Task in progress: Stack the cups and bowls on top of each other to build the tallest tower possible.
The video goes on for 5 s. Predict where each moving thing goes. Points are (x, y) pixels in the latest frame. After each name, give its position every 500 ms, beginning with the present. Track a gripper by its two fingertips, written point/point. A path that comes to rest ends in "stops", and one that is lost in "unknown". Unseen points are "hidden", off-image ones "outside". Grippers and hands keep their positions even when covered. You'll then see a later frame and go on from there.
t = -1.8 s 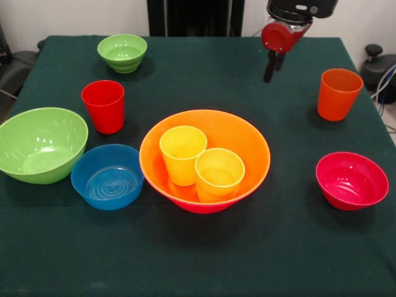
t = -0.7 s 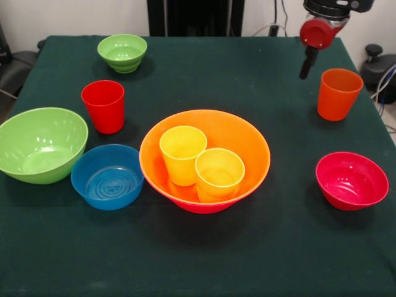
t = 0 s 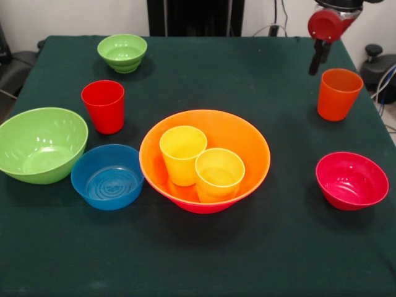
robot gripper: (312, 74)/(323, 62) (308, 65)/(320, 54) (330, 65)/(343, 54) (321, 80)/(336, 70) (310, 93)/(326, 83) (313, 100)/(329, 90) (321, 100)/(335, 88) (325, 96)/(340, 85) (325, 97)/(339, 85) (326, 98)/(340, 86) (327, 100)/(341, 87)

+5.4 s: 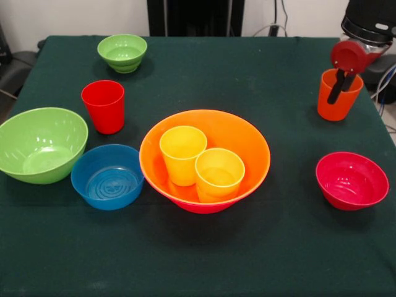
robot gripper: (330, 103)/(345, 90) (327, 110)/(340, 97) (297, 118)/(310, 106) (295, 108)/(309, 97) (314, 95)/(327, 84) (316, 88)/(329, 76) (318, 86)/(330, 74) (330, 87)/(341, 74) (333, 92)/(343, 79) (329, 98)/(339, 86) (327, 101)/(337, 90)

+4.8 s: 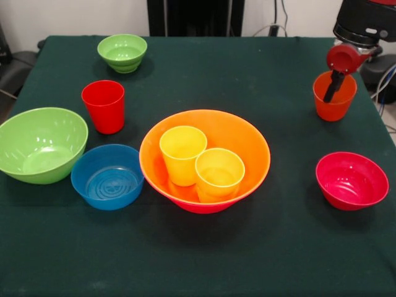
orange cup: (335, 95) (336, 95) (336, 95) (336, 95) (336, 94) (337, 93) (337, 93) (337, 93) (332, 93) (320, 92) (312, 92)
robot gripper: (326, 101)/(336, 90) (328, 101)/(338, 90) (329, 100)/(338, 89) (329, 100)/(339, 89) (333, 96)/(342, 85) (334, 94)/(344, 82) (331, 98)/(341, 86) (328, 106)/(337, 94) (317, 111)/(321, 104) (306, 109)/(311, 103) (298, 109)/(302, 103)

